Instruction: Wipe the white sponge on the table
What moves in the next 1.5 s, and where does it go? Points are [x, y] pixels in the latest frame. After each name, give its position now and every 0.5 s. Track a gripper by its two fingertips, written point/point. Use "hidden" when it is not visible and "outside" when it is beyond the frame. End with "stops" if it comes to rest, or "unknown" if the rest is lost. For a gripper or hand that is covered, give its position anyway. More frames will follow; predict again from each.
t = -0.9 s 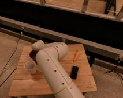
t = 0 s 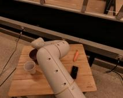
robot's right gripper: [50, 66]/[52, 65] [45, 67]/[52, 61] [45, 67]/[53, 60] [47, 68]/[55, 62]

